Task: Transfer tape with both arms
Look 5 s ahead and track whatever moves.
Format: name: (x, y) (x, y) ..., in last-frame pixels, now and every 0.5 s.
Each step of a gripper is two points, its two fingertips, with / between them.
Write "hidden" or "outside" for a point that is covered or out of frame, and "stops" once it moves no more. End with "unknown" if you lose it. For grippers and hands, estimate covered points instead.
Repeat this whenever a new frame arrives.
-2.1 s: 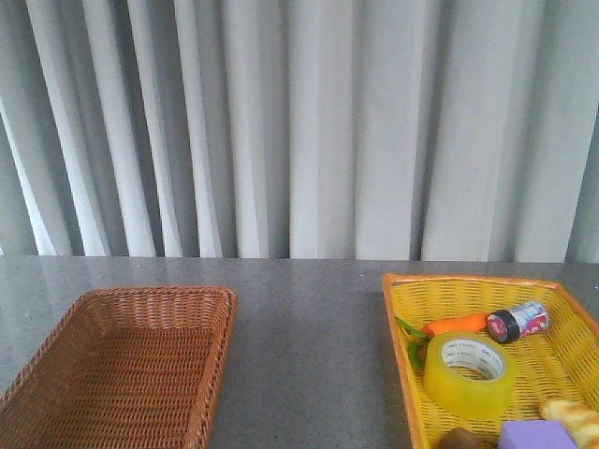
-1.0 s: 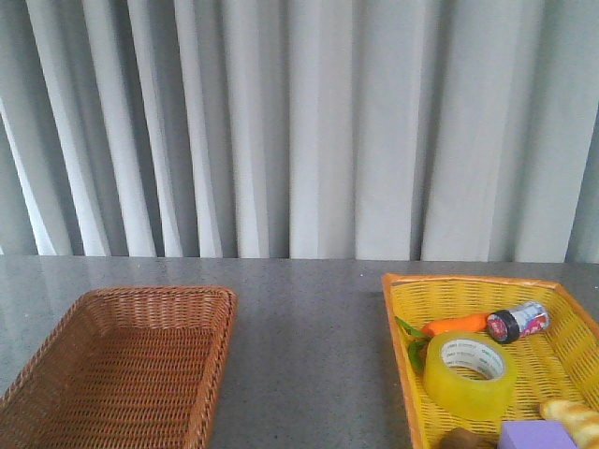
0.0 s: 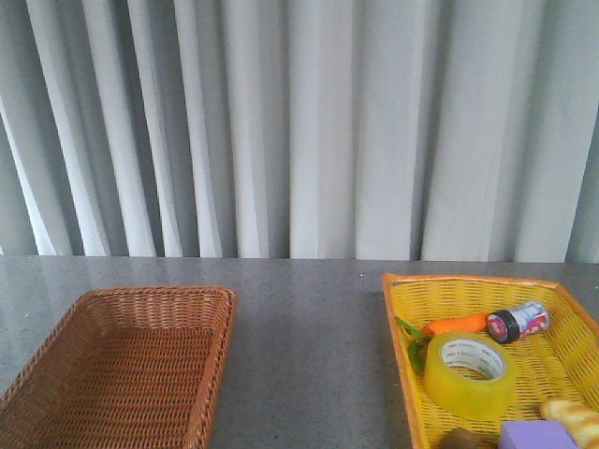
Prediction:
yellow tape roll: (470, 375) (470, 375) (470, 375) (470, 375) (470, 375) (470, 375) (470, 375) (471, 376) (470, 364) (388, 297) (297, 381)
robot's left gripper: outside outside outside outside outside/(33, 378) outside/(28, 374) outside/(30, 391) stops
robot's right gripper: outside outside outside outside outside (565, 377)/outside (492, 356)/(536, 352) (482, 369)/(510, 368) (495, 356)/(510, 355) (400, 284)/(414, 281) (317, 356)/(329, 348)

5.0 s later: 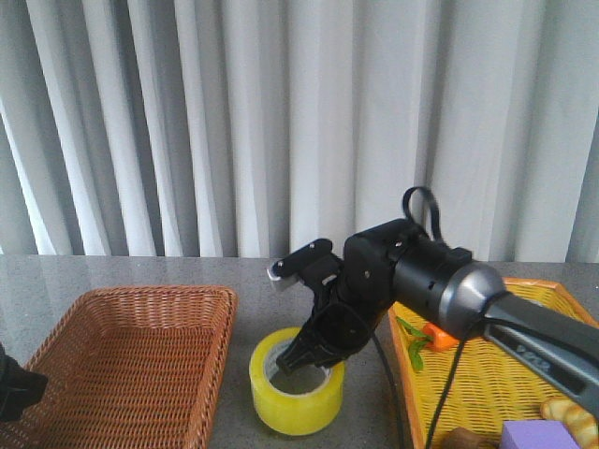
yellow tape roll: (297, 381) (305, 401) (307, 404) stops
robot's left gripper: outside/(29, 393) outside/(29, 393) outside/(29, 393) outside/(29, 393) outside/(29, 393) (13, 349)/(56, 362) (213, 342)/(242, 369) (276, 347)/(302, 373) (290, 369)/(314, 392) (293, 380)/(305, 391) (292, 382)/(304, 392)
robot's right gripper: (316, 355)/(328, 347) (313, 363)/(333, 350) (331, 289)/(363, 275) (441, 388)/(481, 371) outside outside stops

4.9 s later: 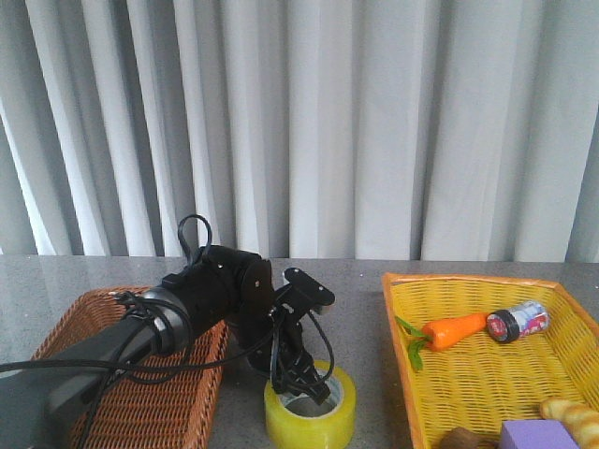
yellow tape roll: (310, 407) (311, 396) (301, 367) (233, 317) (141, 339) (140, 372) stops
robot's left gripper: (292, 382)/(304, 392) (291, 383)/(301, 392) (286, 344)/(296, 352) (184, 261)/(195, 268) (119, 318)/(130, 322) (117, 344)/(131, 350) (105, 267)/(137, 275) (30, 254)/(69, 265) outside outside outside

